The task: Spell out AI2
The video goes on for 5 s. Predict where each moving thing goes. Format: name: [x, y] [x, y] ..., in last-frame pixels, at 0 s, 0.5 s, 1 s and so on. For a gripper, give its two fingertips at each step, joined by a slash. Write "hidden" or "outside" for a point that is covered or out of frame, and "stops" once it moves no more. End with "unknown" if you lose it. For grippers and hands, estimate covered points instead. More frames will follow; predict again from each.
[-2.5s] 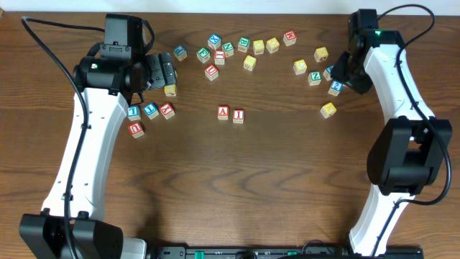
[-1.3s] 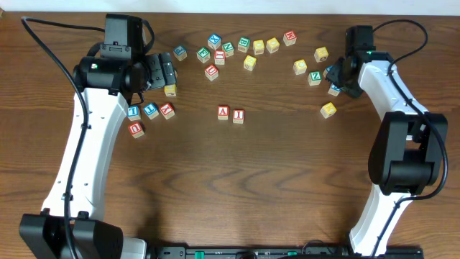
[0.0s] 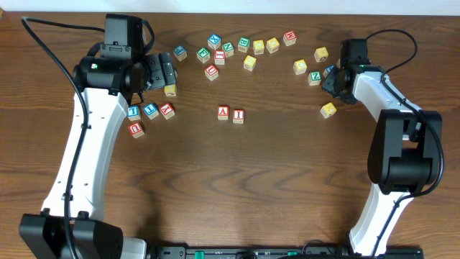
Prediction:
blue number 2 block: hidden hidden hidden hidden [266, 110] [253, 124] hidden hidden hidden hidden hidden
robot's right gripper: [332, 85]/[343, 91] [333, 86]/[341, 90] [332, 84]/[339, 88] [300, 83]/[308, 85] [265, 103]/[274, 103] [266, 105]/[276, 104] [258, 115]/[258, 115] [250, 124]/[250, 124] [251, 125]/[251, 125] [258, 132]/[258, 132] [262, 134]/[262, 134]

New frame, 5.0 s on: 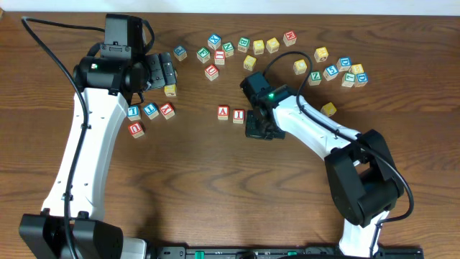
blue number 2 block: hidden [255, 127] [257, 127] [257, 127] [257, 127] [258, 127] [263, 125] [269, 124] [276, 123] [290, 124] [293, 124]
robot's right gripper: [262, 134]/[262, 134] [267, 128]/[267, 128] [262, 121]/[262, 121] [243, 121]/[243, 121] [246, 123]/[246, 123] [247, 125]/[247, 125] [247, 126]/[247, 126] [254, 124]/[254, 124] [271, 119]/[271, 119] [287, 118]/[287, 118] [309, 112]/[309, 112]

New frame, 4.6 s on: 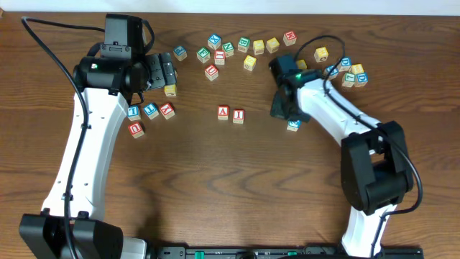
blue number 2 block: [293, 124] [293, 124] [285, 123] [278, 123] hidden hidden [264, 115] stops
robot's left gripper: [128, 76]/[166, 70] [128, 76]/[166, 70] [128, 76]/[166, 70] [128, 76]/[166, 70] [128, 76]/[166, 70] [128, 76]/[166, 70] [130, 79]/[168, 74] [158, 94]/[160, 94] [192, 106]/[193, 106] [209, 112]/[210, 112] [211, 106]/[212, 106]
robot's right gripper: [291, 113]/[291, 113] [308, 116]/[308, 116] [291, 125]/[291, 125] [281, 126]/[281, 126] [262, 121]/[262, 121] [264, 120]/[264, 120] [284, 109]/[284, 109] [280, 116]/[280, 116] [277, 118]/[277, 118] [272, 120]/[272, 120] [269, 118]/[269, 118]

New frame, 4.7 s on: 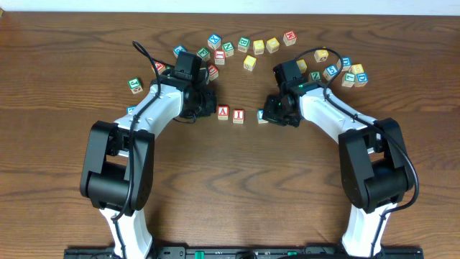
red letter A block: [223, 112] [223, 112] [223, 112] [223, 112] [223, 112] [223, 115] [223, 117] [223, 117] [223, 118] [227, 118] [231, 118]
robot's left gripper: [210, 108]/[211, 108] [212, 103]/[213, 103] [226, 98]/[227, 98] [220, 95]/[221, 95] [228, 100]/[229, 100] [223, 100]/[224, 100] [223, 104]/[224, 104] [206, 93]/[207, 93] [213, 111]/[214, 111] [216, 116]/[217, 116] [225, 116]/[226, 116]
robot's right gripper: [271, 118]/[271, 118] [269, 118]/[269, 118] [267, 118]/[267, 118] [267, 118]/[267, 118] [267, 118]/[267, 118] [267, 118]/[267, 118] [267, 118]/[267, 118] [266, 117]/[266, 117] [265, 114]/[265, 114] [264, 116]/[264, 116] [261, 117]/[261, 117]

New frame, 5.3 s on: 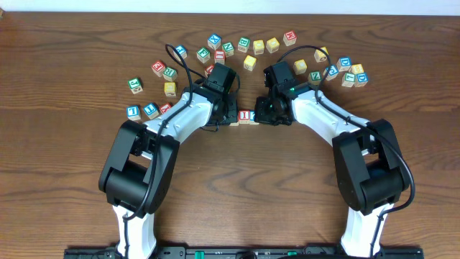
robot's left gripper: [226, 116]/[227, 116] [226, 115]/[228, 115] [212, 110]/[214, 110] [190, 111]/[191, 111] [182, 111]/[183, 111] [182, 111]/[183, 111] [182, 111]/[183, 111] [183, 111]/[184, 111] [190, 112]/[191, 112] [195, 113]/[196, 112] [195, 113]/[196, 112]
robot's right gripper: [261, 118]/[261, 118] [269, 116]/[269, 116] [266, 97]/[266, 97] [248, 98]/[248, 98] [246, 103]/[246, 103] [244, 105]/[244, 105] [242, 107]/[242, 107] [243, 103]/[243, 103] [263, 104]/[263, 104] [263, 113]/[263, 113] [262, 114]/[262, 114]

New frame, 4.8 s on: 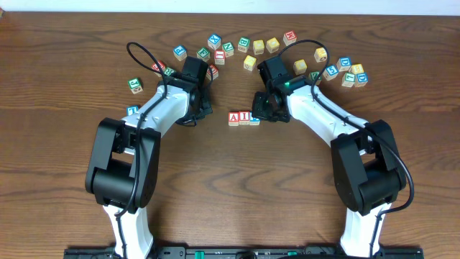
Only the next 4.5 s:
robot's left gripper: [195, 113]/[196, 112] [193, 115]/[194, 114] [138, 82]/[163, 72] [124, 80]/[162, 66] stops
robot's right gripper: [262, 114]/[262, 114] [265, 113]/[266, 113] [305, 83]/[333, 91] [355, 104]/[397, 121] [371, 138]/[416, 155] [378, 110]/[426, 122] [357, 125]/[400, 130] [342, 141]/[380, 145] [336, 145]/[374, 148] [336, 145]/[373, 147]

